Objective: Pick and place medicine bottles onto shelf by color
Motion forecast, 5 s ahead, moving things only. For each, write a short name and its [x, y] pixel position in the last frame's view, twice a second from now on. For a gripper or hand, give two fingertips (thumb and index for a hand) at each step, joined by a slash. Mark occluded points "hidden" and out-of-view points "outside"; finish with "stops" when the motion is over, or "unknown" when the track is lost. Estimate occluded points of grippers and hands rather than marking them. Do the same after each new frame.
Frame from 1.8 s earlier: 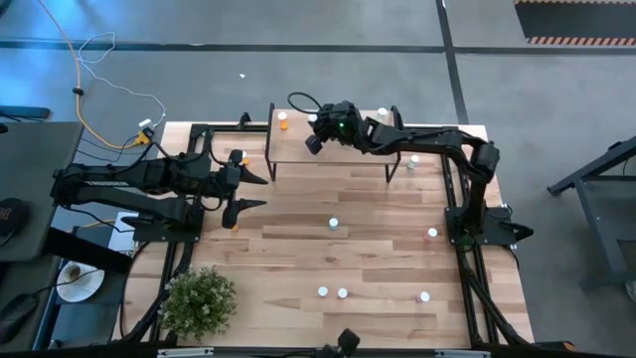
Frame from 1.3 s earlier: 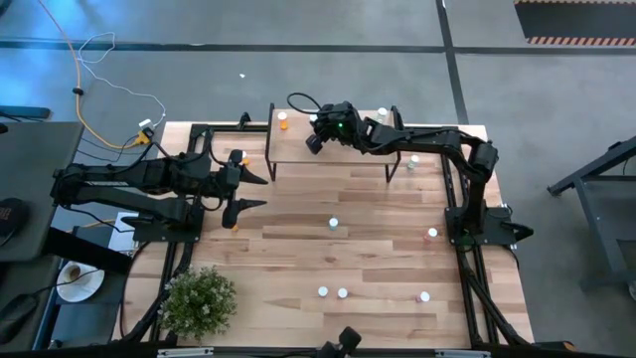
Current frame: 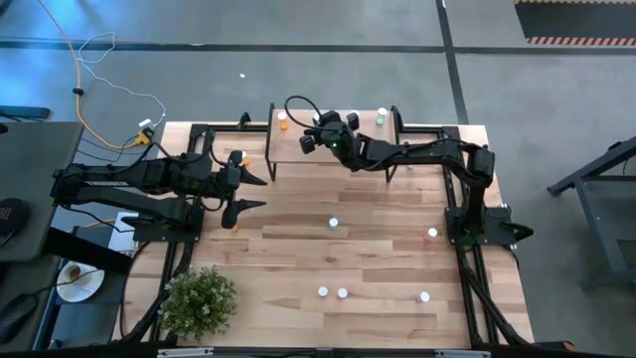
robot's right gripper: [315, 119]/[320, 116] [313, 121]/[318, 118] [311, 122]/[315, 120] [311, 122]/[316, 119] [311, 122]/[317, 119] [309, 123]/[318, 118] [309, 122]/[319, 116] [307, 120]/[317, 114] [306, 117]/[316, 111] [305, 114]/[315, 108] [309, 107]/[320, 100]

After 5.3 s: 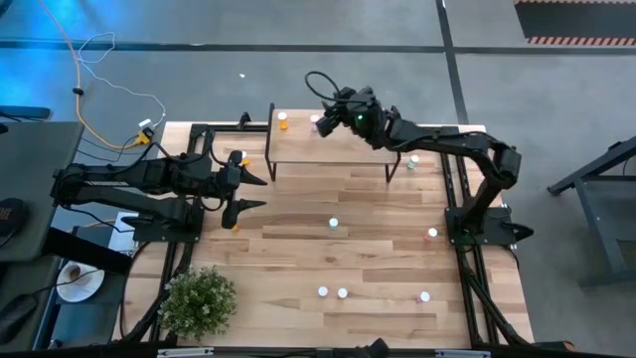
robot's right gripper: [323, 102]/[333, 95] [343, 107]/[351, 100] [350, 112]/[358, 105] [349, 118]/[357, 111] stops

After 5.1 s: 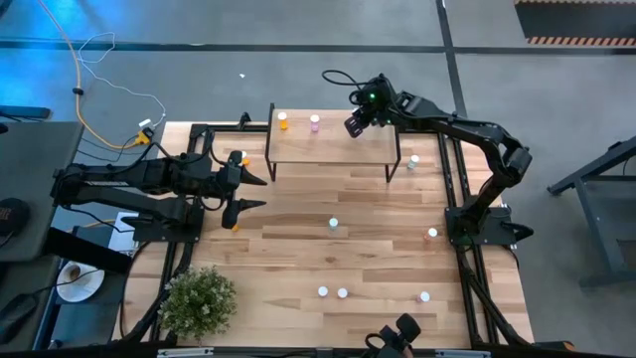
hand on the right: outside outside outside outside [394, 354]/[402, 345] outside outside [357, 355]/[366, 347] [349, 351]/[357, 341] [346, 347]/[354, 338] [344, 347]/[352, 338]
robot's right gripper: [353, 115]/[360, 110] [351, 117]/[359, 111] [351, 116]/[360, 110] [349, 112]/[358, 105] [342, 111]/[350, 103] [326, 124]/[331, 113] [321, 110]/[327, 98] [318, 120]/[323, 109] [316, 124]/[321, 113] stops

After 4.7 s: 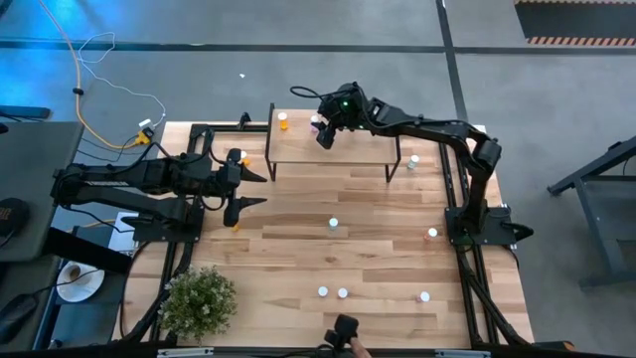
robot's right gripper: [312, 124]/[318, 114] [312, 123]/[316, 115] [315, 120]/[318, 114] [315, 118]/[319, 112] [316, 117]/[320, 111] [317, 117]/[321, 111] [317, 119]/[322, 112] [316, 118]/[321, 110] [316, 115]/[322, 107] [314, 112]/[320, 104] [314, 107]/[320, 99]

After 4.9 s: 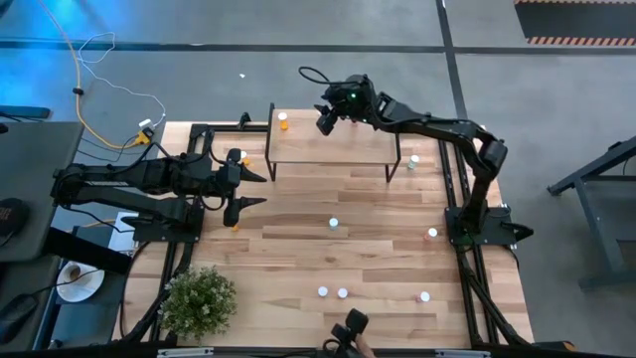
robot's left gripper: [267, 182]/[267, 199] [263, 173]/[264, 191] [257, 156]/[262, 173] [257, 124]/[265, 141] [270, 106]/[276, 122] [274, 107]/[281, 120] [277, 111]/[283, 123] [278, 110]/[285, 122] [279, 109]/[286, 121] [281, 113]/[287, 123] [284, 112]/[288, 118]
robot's right gripper: [315, 107]/[321, 99] [298, 121]/[302, 112] [296, 101]/[301, 90] [322, 83]/[328, 71] [336, 80]/[341, 67] [340, 86]/[346, 73] stops

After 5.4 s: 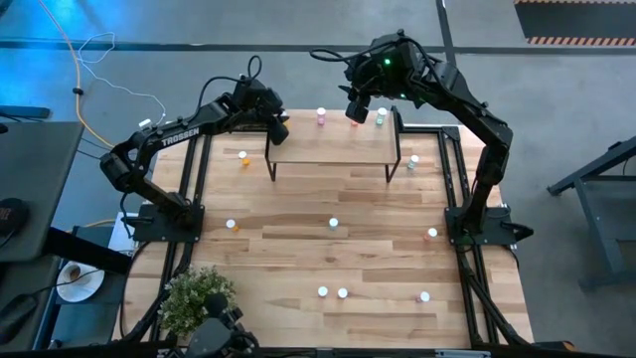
orange bottle with white cap: [285, 119] [287, 112] [289, 106] [291, 112] [292, 116] stops
robot's left gripper: [284, 112]/[288, 117] [288, 105]/[292, 111] [291, 99]/[295, 105] [294, 109]/[297, 114] [292, 108]/[295, 114] [292, 109]/[296, 115] [291, 110]/[295, 118] [291, 107]/[297, 119] [289, 101]/[296, 114] [286, 93]/[293, 107] [286, 103]/[293, 118]
robot's right gripper: [341, 87]/[346, 74] [340, 85]/[345, 72] [339, 84]/[345, 72] [339, 84]/[345, 72] [339, 84]/[345, 72] [339, 84]/[345, 72] [339, 84]/[345, 72] [339, 84]/[345, 72] [346, 79]/[352, 67] [369, 80]/[377, 67] [385, 108]/[392, 97]

